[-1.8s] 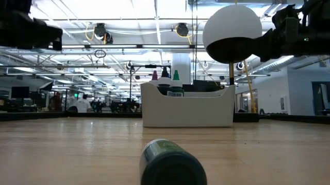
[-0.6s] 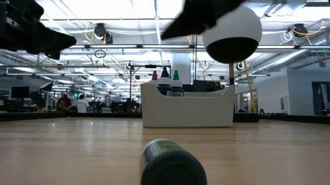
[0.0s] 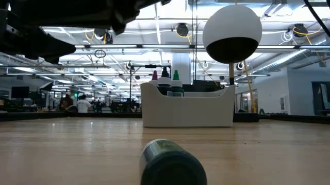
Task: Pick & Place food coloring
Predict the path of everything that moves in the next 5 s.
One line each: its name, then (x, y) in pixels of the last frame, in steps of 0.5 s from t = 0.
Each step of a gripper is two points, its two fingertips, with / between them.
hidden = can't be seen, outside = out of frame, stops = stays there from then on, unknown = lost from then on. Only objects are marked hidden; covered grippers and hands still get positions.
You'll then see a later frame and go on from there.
green-labelled food coloring bottle: (171, 164) (171, 164) (171, 164) (171, 164) (171, 164) (171, 164) (171, 164) (171, 164) (171, 164) (171, 165) (175, 156)
robot's left gripper: (76, 48)/(74, 46) (76, 50)/(74, 48) (77, 50)/(75, 49) (77, 50)/(75, 50) (76, 55)/(74, 54) (77, 56)/(76, 55) (81, 36)/(78, 36) (160, 48)/(93, 51) (194, 110)/(100, 133) (204, 157)/outside (179, 176)/outside
robot's right gripper: (24, 23)/(26, 24) outside outside (191, 42)/(152, 23) (173, 42)/(127, 21) outside (226, 2)/(226, 2) (230, 7)/(230, 7) (231, 10)/(231, 10) stops

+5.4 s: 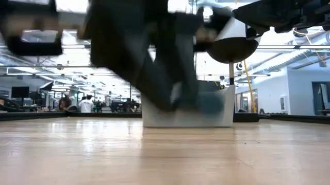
green-labelled food coloring bottle: (197, 101) (183, 14) (191, 22) (197, 61) (203, 55) (213, 26) (217, 17) hidden (228, 5) (227, 7) (225, 10)
robot's left gripper: (192, 110)/(174, 115) (183, 20)/(177, 23) (196, 17)/(193, 20) (204, 59)/(201, 63) (208, 57)/(203, 60) (213, 17)/(209, 22) outside/(217, 4) outside/(220, 1) (225, 8)/(225, 9) (225, 9)/(225, 9) (224, 13)/(224, 13)
robot's right gripper: (231, 13)/(231, 13) (231, 12)/(231, 12) (229, 14)/(229, 14) (242, 25)/(242, 25) (249, 16)/(249, 16) (249, 19)/(249, 20) (241, 18)/(240, 15) (238, 11)/(237, 6) (231, 22)/(230, 14) (227, 20)/(226, 12) (227, 15)/(226, 8)

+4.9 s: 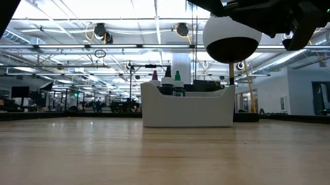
robot's left gripper: (224, 13)/(224, 13) (224, 13)/(224, 14) outside outside outside outside outside outside outside outside outside
robot's right gripper: (227, 15)/(226, 7) (227, 12)/(227, 9) (233, 8)/(232, 5) outside outside outside outside outside outside stops

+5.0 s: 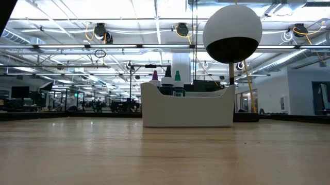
green-labelled food coloring bottle: hidden hidden hidden hidden hidden hidden hidden hidden hidden (194, 40) (192, 72)
robot's left gripper: outside outside outside outside outside outside outside outside outside (200, 39)/(200, 38) (196, 75)/(196, 75)
robot's right gripper: outside outside outside outside outside (266, 5)/(265, 5) (282, 9)/(282, 9) outside outside (259, 21)/(259, 21) (249, 34)/(249, 34)

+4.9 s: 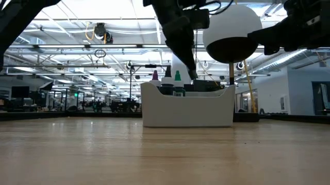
green-labelled food coloring bottle: (191, 70) (196, 79) (200, 88) (200, 94) (202, 95) hidden hidden hidden hidden hidden hidden
robot's left gripper: (195, 70)/(195, 69) (198, 89)/(198, 89) (205, 88)/(205, 88) (204, 94)/(203, 95) (208, 92)/(207, 93) (204, 94)/(203, 95) (205, 93)/(204, 95) (210, 7)/(208, 6) outside outside (83, 23)/(83, 23)

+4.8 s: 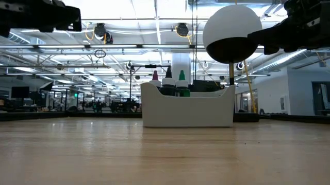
robot's left gripper: (78, 11)/(78, 11) (81, 18)/(81, 18) (79, 32)/(79, 32) (79, 39)/(78, 39) (78, 55)/(77, 55) (74, 46)/(74, 46) (72, 42)/(72, 42) (78, 44)/(77, 44) (11, 32)/outside outside outside
robot's right gripper: (249, 35)/(249, 35) (247, 36)/(247, 36) (249, 24)/(249, 24) (249, 24)/(249, 24) (245, 36)/(245, 36) (254, 35)/(254, 35) (255, 37)/(255, 37) (255, 37)/(255, 37) (255, 36)/(255, 36) (255, 32)/(255, 32) (255, 31)/(255, 31)

